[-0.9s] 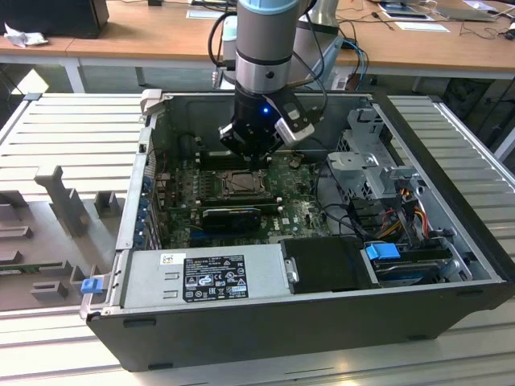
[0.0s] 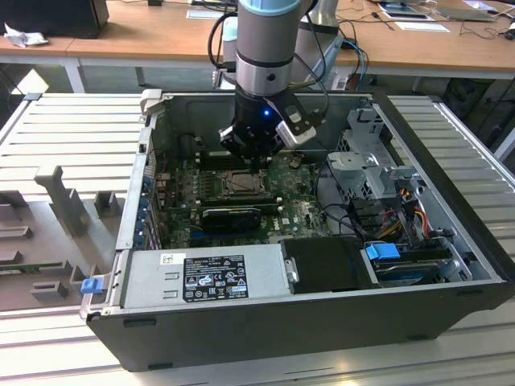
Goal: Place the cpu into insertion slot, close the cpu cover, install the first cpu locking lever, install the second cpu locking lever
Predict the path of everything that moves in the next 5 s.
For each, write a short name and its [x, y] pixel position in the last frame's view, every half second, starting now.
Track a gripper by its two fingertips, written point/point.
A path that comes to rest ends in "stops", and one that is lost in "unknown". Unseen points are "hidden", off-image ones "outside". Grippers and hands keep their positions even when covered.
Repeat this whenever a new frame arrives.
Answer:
gripper: [254, 173]/[254, 173] [254, 176]/[254, 176] [255, 179]/[254, 179] [255, 184]/[254, 184] [242, 189]/[242, 189] [236, 191]/[236, 191] [234, 190]/[234, 190] [229, 192]/[228, 192] [228, 195]/[228, 195] [226, 197]/[225, 197] [222, 197]/[222, 197]

